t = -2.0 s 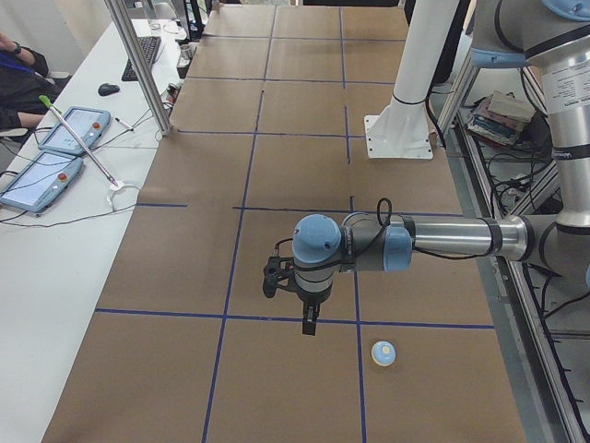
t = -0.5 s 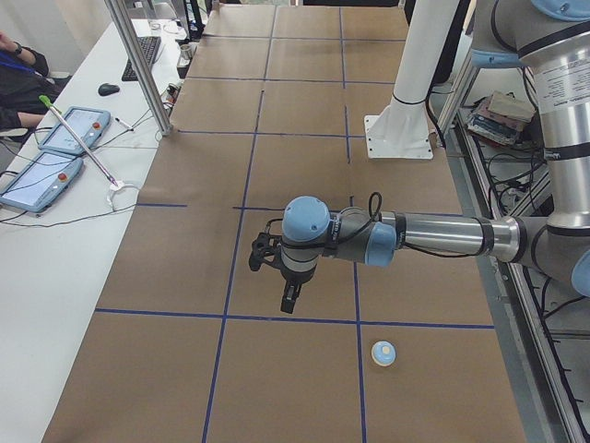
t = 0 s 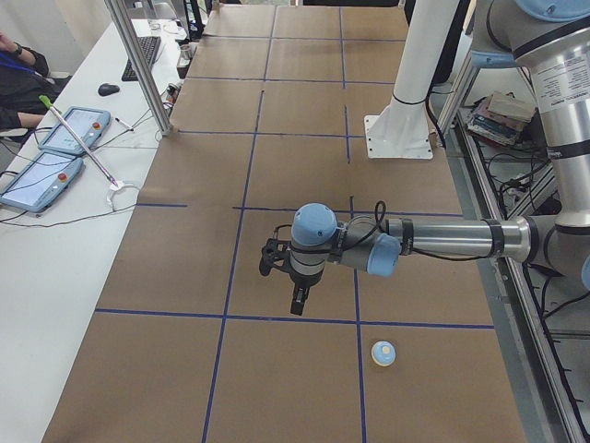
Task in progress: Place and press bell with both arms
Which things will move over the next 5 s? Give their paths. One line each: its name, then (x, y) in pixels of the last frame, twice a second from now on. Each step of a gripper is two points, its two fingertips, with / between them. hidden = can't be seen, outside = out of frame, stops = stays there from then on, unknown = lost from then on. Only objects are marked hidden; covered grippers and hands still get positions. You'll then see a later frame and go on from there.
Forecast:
small blue bell: (383, 353) (383, 353) (383, 353) (383, 353) (377, 348) (370, 342) (353, 325) (318, 288) (288, 257) (269, 225) (268, 184)
robot's left gripper: (312, 328)/(318, 298) (345, 354)/(349, 324) (367, 364)/(371, 335) (378, 366)/(383, 336) (382, 370)/(387, 341) (380, 363)/(383, 342) (349, 336)/(354, 316) (316, 298)/(321, 278) (287, 272)/(291, 254) (261, 236)/(265, 220) (264, 186)/(266, 172)

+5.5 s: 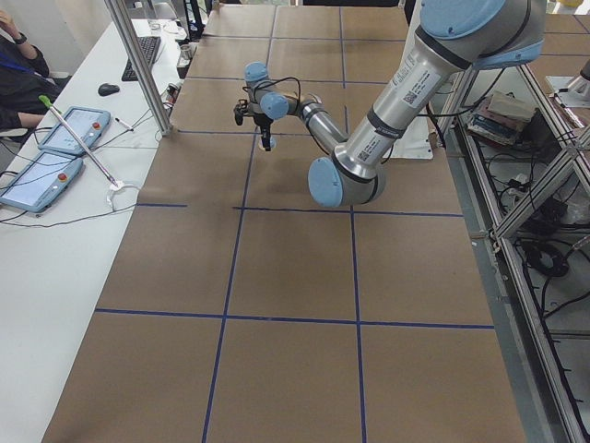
small blue bell: (266, 143) (267, 135) (267, 131) (265, 133) hidden hidden hidden hidden (265, 133) stops
robot's left gripper: (269, 153)/(269, 142) (267, 140)/(267, 130) (270, 139)/(269, 129) (270, 135)/(270, 121) (264, 143)/(266, 129) (258, 185)/(266, 168) (263, 250)/(272, 226) (280, 304)/(289, 274) (294, 323)/(300, 290) (301, 327)/(306, 294) (309, 334)/(313, 300)
robot's right gripper: (312, 4)/outside (312, 4)/outside (312, 4)/outside (312, 4)/outside (312, 4)/outside (312, 4)/outside (312, 4)/outside (312, 5)/outside (312, 5)/outside (312, 4)/outside (301, 9)/(299, 2)

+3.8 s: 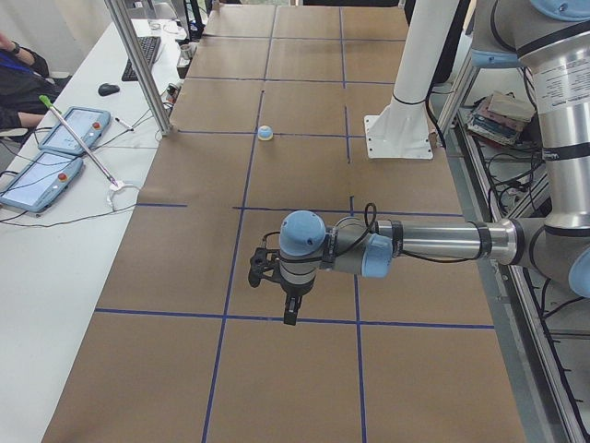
robot's left gripper: (290, 318)/(297, 286) (298, 325)/(304, 292) (308, 333)/(312, 300) stops
robot's right gripper: (312, 5)/outside (312, 5)/outside (307, 6)/outside (289, 25)/(287, 18) (281, 70)/(281, 61) (266, 114)/(268, 104) (260, 133)/(263, 124) (264, 130)/(264, 130) (267, 132)/(267, 132) (264, 127)/(264, 127) (254, 108)/(255, 106)

